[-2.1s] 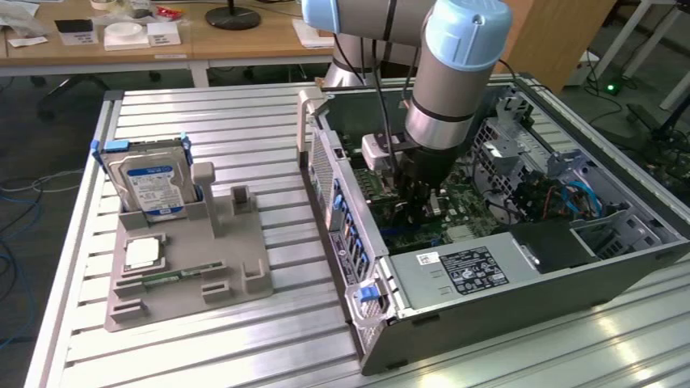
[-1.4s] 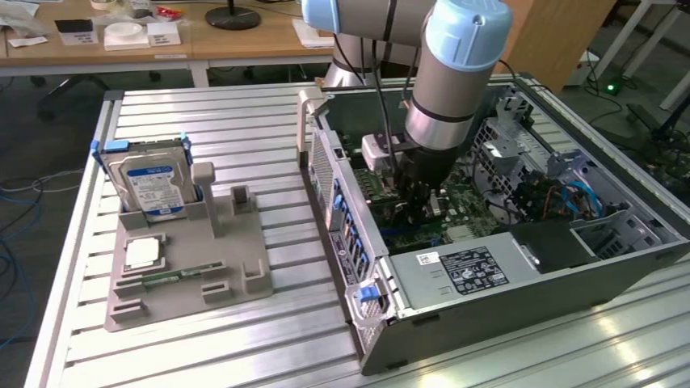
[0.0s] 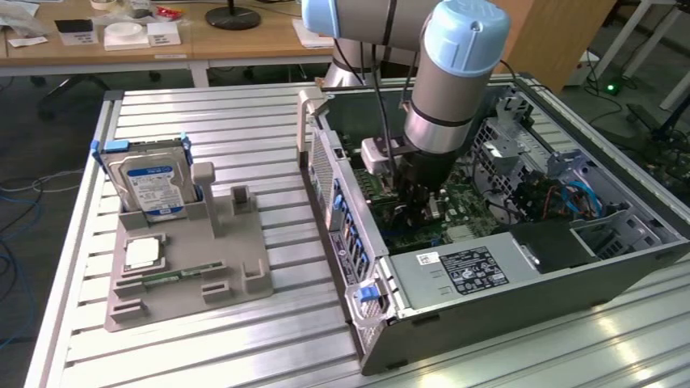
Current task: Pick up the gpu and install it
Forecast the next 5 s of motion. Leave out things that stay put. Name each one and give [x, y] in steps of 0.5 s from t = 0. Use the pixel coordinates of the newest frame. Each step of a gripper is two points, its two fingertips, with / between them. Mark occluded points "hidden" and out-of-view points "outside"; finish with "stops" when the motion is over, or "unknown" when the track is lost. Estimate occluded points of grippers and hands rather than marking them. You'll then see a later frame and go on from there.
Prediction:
gripper: [402, 220]/[406, 229] [402, 220]/[406, 229] [402, 220]/[406, 229] [401, 221]/[406, 230] [401, 223]/[405, 232] [400, 223]/[405, 232] [401, 223]/[405, 232] [401, 222]/[405, 231] [402, 216]/[409, 232] [404, 210]/[412, 226] [408, 202]/[416, 218]

